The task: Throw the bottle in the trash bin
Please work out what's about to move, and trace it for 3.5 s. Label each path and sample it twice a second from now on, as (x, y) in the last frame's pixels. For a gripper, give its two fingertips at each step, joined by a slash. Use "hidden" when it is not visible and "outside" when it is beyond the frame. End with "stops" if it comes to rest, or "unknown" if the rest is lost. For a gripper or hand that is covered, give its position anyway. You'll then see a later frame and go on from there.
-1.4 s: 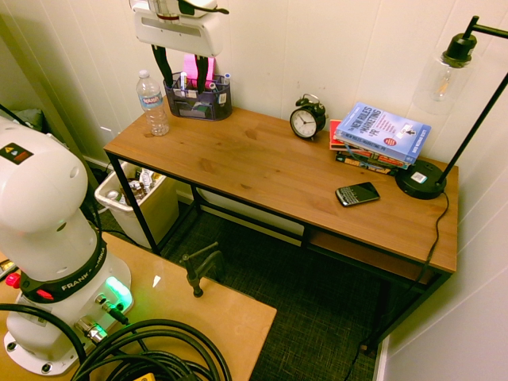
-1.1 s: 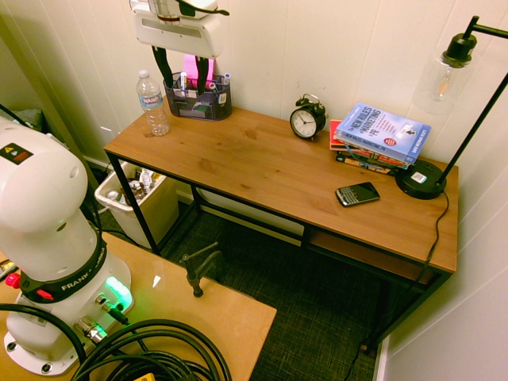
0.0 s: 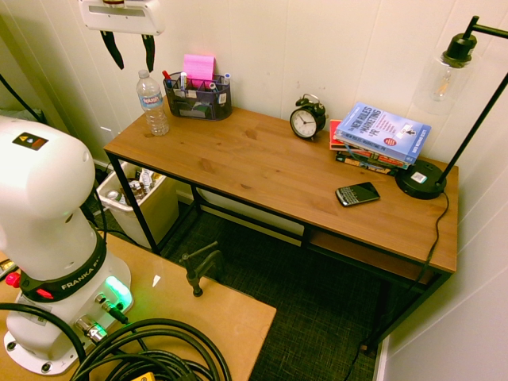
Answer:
clear plastic water bottle: (152, 106) (152, 106) (152, 106) (153, 105) (154, 105) (134, 95) (114, 85) (97, 103)
robot gripper: (122, 69)/(150, 72) (128, 82)/(155, 85) (134, 89)/(160, 91) (137, 90)/(160, 92) (141, 90)/(160, 94) (120, 80)/(138, 83) (99, 70)/(116, 73) (86, 90)/(101, 93)

